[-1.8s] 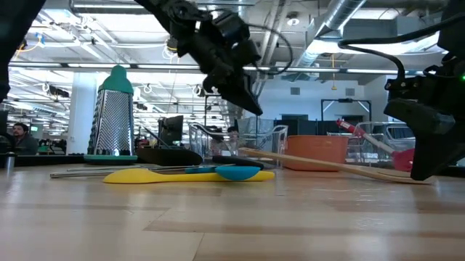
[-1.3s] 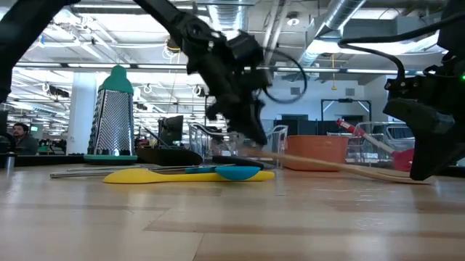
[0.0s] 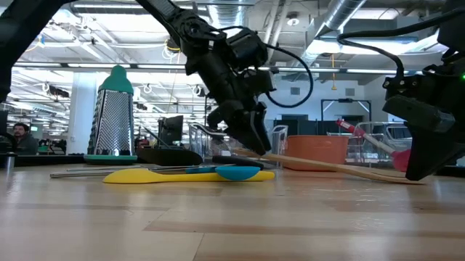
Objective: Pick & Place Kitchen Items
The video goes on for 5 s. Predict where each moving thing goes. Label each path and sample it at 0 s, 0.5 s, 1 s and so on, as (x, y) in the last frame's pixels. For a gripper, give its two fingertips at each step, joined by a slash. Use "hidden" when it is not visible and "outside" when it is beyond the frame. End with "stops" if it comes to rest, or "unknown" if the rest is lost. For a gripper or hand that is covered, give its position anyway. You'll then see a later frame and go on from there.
wooden slotted spoon: (333, 167) (333, 167) (333, 167) (335, 167) (336, 167) (328, 165) (318, 98) (287, 63) (264, 43) (263, 35) (263, 34)
robot's left gripper: (268, 149)/(263, 153) (266, 169)/(260, 174) (267, 167)/(264, 170) (266, 168)/(264, 169) (266, 167)/(265, 169) (266, 164)/(265, 166) (274, 112)/(274, 113) (250, 78)/(250, 79) (223, 70)/(223, 70) (225, 66)/(226, 66) (226, 65)/(226, 65)
robot's right gripper: (417, 186)/(417, 186) (417, 186)/(417, 186) (417, 186)/(417, 186) (417, 186)/(417, 186) (417, 184)/(417, 184) (404, 131)/(406, 131) (405, 60)/(406, 60) (382, 86)/(383, 86) (347, 86)/(347, 86) (318, 74)/(325, 82) (290, 44)/(306, 55)

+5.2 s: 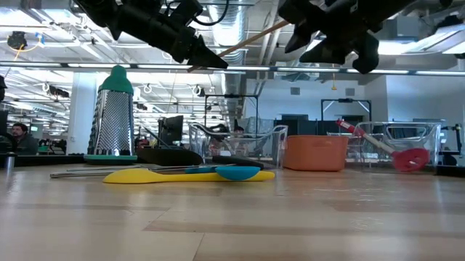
wooden slotted spoon: (263, 34) (263, 34) (263, 34) (263, 34) (262, 30) (261, 30) (258, 29) (255, 28) (251, 28) (252, 35) (254, 45)
robot's right gripper: (286, 51)/(299, 59) (272, 74)/(278, 78) (270, 38)/(272, 41) (260, 47)/(265, 54) (245, 16)/(256, 33) (251, 30)/(255, 35) (250, 26)/(258, 39) (254, 17)/(261, 31) (255, 19)/(255, 20) (254, 22)/(255, 24) (257, 28)/(258, 30)

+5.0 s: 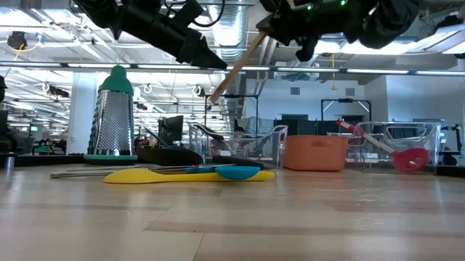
wooden slotted spoon: (254, 45) (308, 40) (358, 67) (375, 98) (371, 117) (361, 145) (358, 148) stops
robot's left gripper: (221, 64)/(226, 66) (217, 75)/(221, 77) (217, 75)/(220, 76) (217, 75)/(220, 76) (217, 75)/(220, 76) (217, 75)/(221, 76) (215, 78)/(218, 80) (191, 55)/(192, 55) (158, 31)/(157, 30) (129, 69)/(128, 69) (141, 89)/(137, 89)
robot's right gripper: (257, 28)/(258, 30) (308, 19)/(309, 20) (351, 54)/(353, 54) (364, 88)/(366, 88) (359, 107)/(361, 107) (353, 112)/(364, 115) (336, 56)/(341, 63) (338, 32)/(338, 33) (314, 38)/(315, 38) (305, 25)/(305, 25) (301, 30)/(301, 31)

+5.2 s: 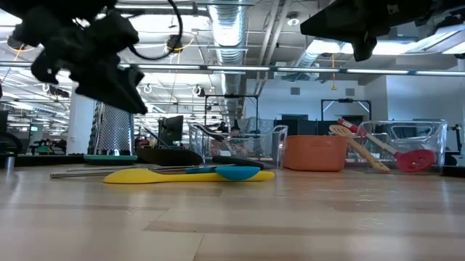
slim metal knife: (138, 168) (138, 168) (138, 168) (138, 168) (138, 168) (141, 168) (142, 168) (143, 161) (152, 125) (177, 78) (192, 48)
robot's left gripper: (146, 114)/(139, 114) (156, 153)/(141, 157) (162, 168)/(149, 175) (166, 171)/(157, 174) (165, 172)/(158, 173) (162, 184)/(157, 185) (166, 175)/(164, 175) (166, 170)/(164, 170) (183, 118)/(182, 118) (199, 66)/(199, 65) (213, 32)/(212, 31)
robot's right gripper: (301, 30)/(301, 30) (301, 30)/(301, 30) (301, 30)/(301, 30) (301, 30)/(301, 30) (301, 30)/(301, 30) (301, 30)/(301, 30) (301, 30)/(301, 30) (301, 30)/(301, 30) (301, 30)/(301, 30) (299, 25)/(299, 25) (276, 64)/(276, 64)

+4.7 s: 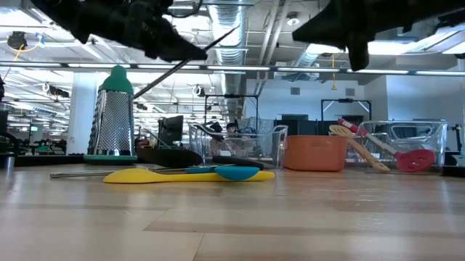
slim metal knife: (185, 62) (196, 38) (196, 39) (202, 46) (207, 52) (226, 52) (278, 57) (304, 96) (315, 121) (308, 136) hidden
robot's left gripper: (206, 54)/(205, 53) (214, 29)/(213, 28) (213, 31)/(213, 31) (213, 33)/(213, 32) (213, 35)/(213, 35) (213, 35)/(213, 35) (211, 40)/(211, 40) (211, 41)/(211, 41) (211, 41)/(211, 41) (205, 58)/(205, 58) (205, 57)/(205, 57)
robot's right gripper: (292, 37)/(292, 37) (264, 55)/(264, 55) (218, 20)/(227, 38) (211, 18)/(218, 30) (214, 28)/(214, 28) (224, 25)/(224, 25) (281, 43)/(281, 43) (302, 94)/(302, 94) (297, 111)/(297, 111) (291, 130)/(291, 130) (291, 96)/(297, 97)

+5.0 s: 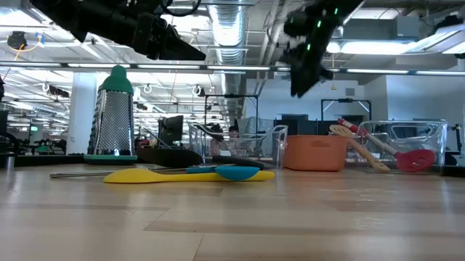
black-handled pizza cutter: (202, 154) (202, 154) (202, 154) (202, 154) (202, 154) (202, 154) (202, 154) (202, 154) (203, 154) (203, 133) (197, 71)
robot's left gripper: (205, 57)/(205, 57) (204, 60)/(204, 60) (196, 78)/(195, 78) (173, 87)/(173, 87) (152, 71)/(152, 71) (145, 97)/(147, 96) (138, 128)/(150, 122) (150, 145)/(165, 138) (161, 149)/(167, 147) (170, 115)/(170, 115) (172, 48)/(172, 48)
robot's right gripper: (291, 96)/(297, 97) (299, 19)/(299, 19) outside (322, 54)/(322, 54) (329, 82)/(329, 82) (332, 72)/(332, 72) stops

